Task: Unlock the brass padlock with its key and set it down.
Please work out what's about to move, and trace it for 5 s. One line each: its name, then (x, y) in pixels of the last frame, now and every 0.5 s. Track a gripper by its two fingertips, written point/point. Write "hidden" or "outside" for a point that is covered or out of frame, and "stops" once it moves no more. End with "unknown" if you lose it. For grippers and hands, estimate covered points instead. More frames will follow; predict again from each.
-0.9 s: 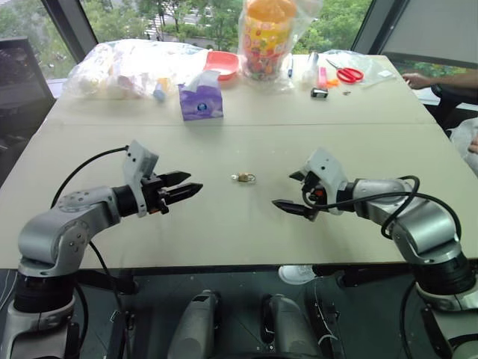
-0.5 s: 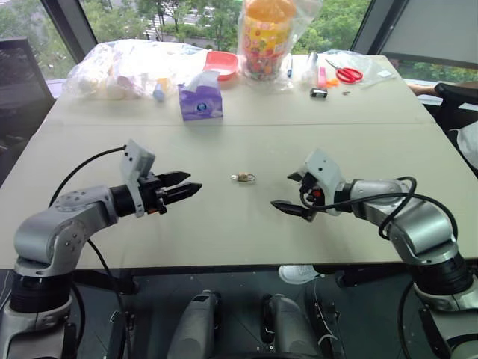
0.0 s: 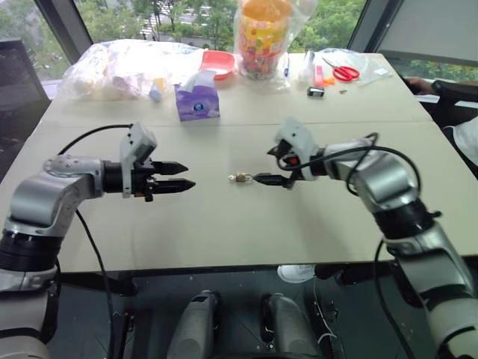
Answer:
brass padlock: (243, 177) (240, 177) (237, 178) (238, 151) (233, 134) (232, 130) (234, 135) (235, 140) (238, 144) (235, 139) (231, 135)
small silver key: (232, 177) (229, 177) (226, 177) (229, 150) (222, 132) (219, 129) (221, 133) (223, 139) (226, 144) hidden hidden
left gripper: (196, 184)/(188, 169) (195, 195)/(186, 181) (194, 195)/(185, 180) (206, 166)/(196, 157) (220, 137)/(214, 132) (219, 129)/(216, 127) (222, 133)/(219, 131) (224, 139)/(221, 137) (230, 147)/(227, 141) (233, 138)/(227, 129) (234, 137)/(229, 130)
right gripper: (252, 177)/(267, 153) (238, 188)/(247, 165) (231, 183)/(236, 171) (233, 155)/(234, 146) (226, 138)/(228, 127) (223, 135)/(226, 122) (225, 138)/(228, 126) (227, 144)/(229, 132) (230, 148)/(232, 136) (226, 144)/(228, 132) (225, 143)/(228, 128)

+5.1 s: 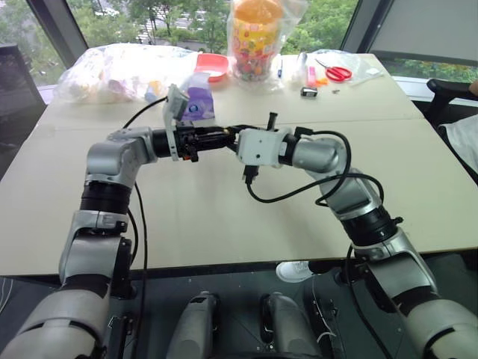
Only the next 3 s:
brass padlock: (230, 135) (231, 136) (225, 134) (227, 136) (229, 142) (242, 157) (257, 176)
left gripper: (235, 138)/(229, 131) (235, 138)/(230, 133) (227, 135)/(223, 130) (230, 136)/(226, 131) (232, 141)/(228, 136) (247, 154)/(242, 150) (266, 169)/(262, 167)
right gripper: (225, 144)/(228, 127) (222, 148)/(225, 121) (236, 132)/(259, 95) (238, 134)/(261, 97) (246, 142)/(267, 107) (271, 169)/(292, 141) (278, 195)/(298, 169)

